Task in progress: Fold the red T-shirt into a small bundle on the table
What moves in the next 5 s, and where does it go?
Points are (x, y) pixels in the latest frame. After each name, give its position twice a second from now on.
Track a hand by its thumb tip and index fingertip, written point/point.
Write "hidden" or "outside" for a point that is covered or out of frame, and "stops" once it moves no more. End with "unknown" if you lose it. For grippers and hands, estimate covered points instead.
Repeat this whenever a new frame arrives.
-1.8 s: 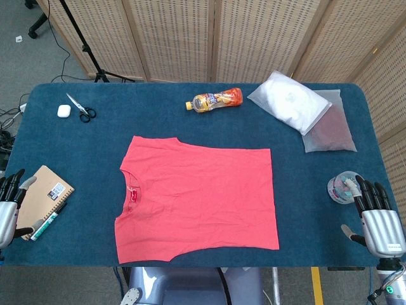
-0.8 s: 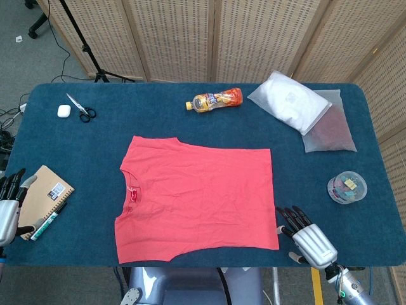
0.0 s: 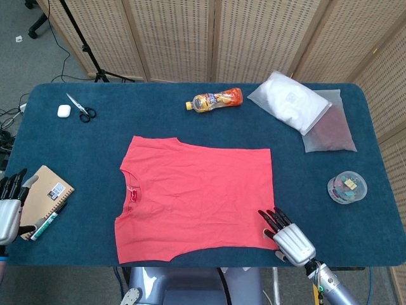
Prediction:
left robot hand: (44, 219)/(37, 176) (44, 220)/(38, 176) (45, 221)/(40, 177) (52, 225)/(50, 183) (78, 252)/(86, 227) (102, 265)/(114, 249) (110, 264)/(122, 248) (117, 262)/(129, 247) (122, 260)/(134, 247) (125, 254)/(134, 246) (125, 254)/(129, 250)
right robot hand: (276, 252)/(265, 236) (272, 246)/(263, 235) (270, 243)/(265, 237) (270, 243)/(266, 239) (270, 242)/(266, 238) (270, 241)/(267, 237) (271, 240)/(268, 235) stops

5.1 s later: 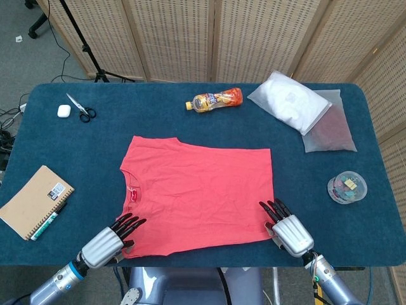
red T-shirt: (195, 196) (195, 198) (194, 204) (192, 215) (192, 213) (193, 198) (195, 191) (196, 187) (196, 186) stops
left robot hand: (124, 255)/(128, 252) (123, 257)/(126, 253) (117, 263)/(122, 260) (113, 272)/(118, 268) (116, 255)/(121, 250) (126, 215)/(131, 208) (139, 193)/(142, 187) (147, 181)/(150, 174) (149, 171)/(153, 165) (149, 161)/(152, 155) (147, 153)/(149, 147)
right robot hand: (272, 238)/(270, 233) (271, 241)/(268, 237) (269, 253)/(266, 249) (267, 266)/(264, 262) (267, 252)/(262, 248) (268, 214)/(263, 207) (270, 193)/(266, 187) (272, 189)/(265, 173) (291, 196)/(285, 161) (313, 202)/(311, 158) (322, 204)/(322, 159)

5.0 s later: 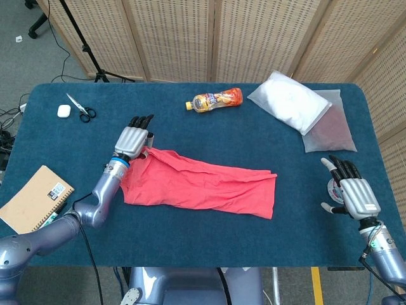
red T-shirt: (193, 184) (193, 183) (193, 182) (192, 181) (192, 181) (192, 181) (193, 182) (194, 183) (194, 184) (171, 180) (122, 170)
left robot hand: (147, 153)/(149, 147) (145, 151)/(148, 144) (144, 149)/(147, 136) (135, 158)/(144, 123) (124, 178)/(141, 144) (119, 182)/(138, 154) (124, 180)/(136, 165) (126, 175)/(133, 167) (127, 173)/(133, 167) (99, 165)/(104, 158) (50, 148)/(54, 139)
right robot hand: (322, 204)/(322, 159) (322, 204)/(322, 159) (322, 205)/(321, 160) (320, 206)/(319, 162) (318, 207)/(317, 162) (320, 205)/(320, 161) (320, 205)/(318, 161) (319, 206)/(318, 162) (319, 207)/(318, 162) stops

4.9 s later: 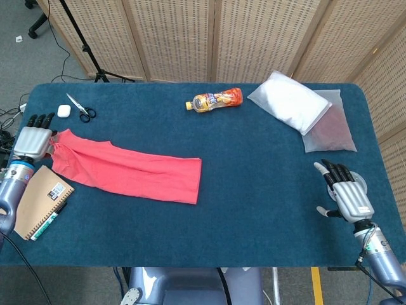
red T-shirt: (124, 170) (115, 167) (136, 171) (147, 173) stops
left robot hand: (51, 149)/(56, 140) (45, 141)/(48, 132) (107, 153)/(113, 146) (162, 169)/(168, 163) (178, 173)/(188, 160) (163, 186)/(177, 166) (151, 198)/(167, 173) (151, 204)/(161, 186) (154, 197)/(158, 188) (159, 195)/(163, 189) (162, 194)/(165, 189)

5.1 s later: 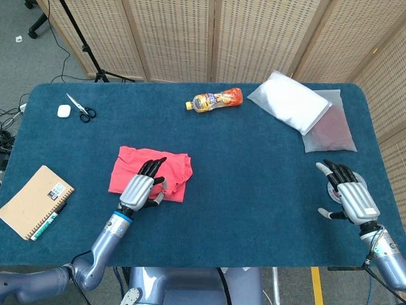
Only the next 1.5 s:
left robot hand: (162, 194)/(165, 189) (165, 205)/(168, 199) (166, 213)/(174, 189) (157, 195)/(166, 161)

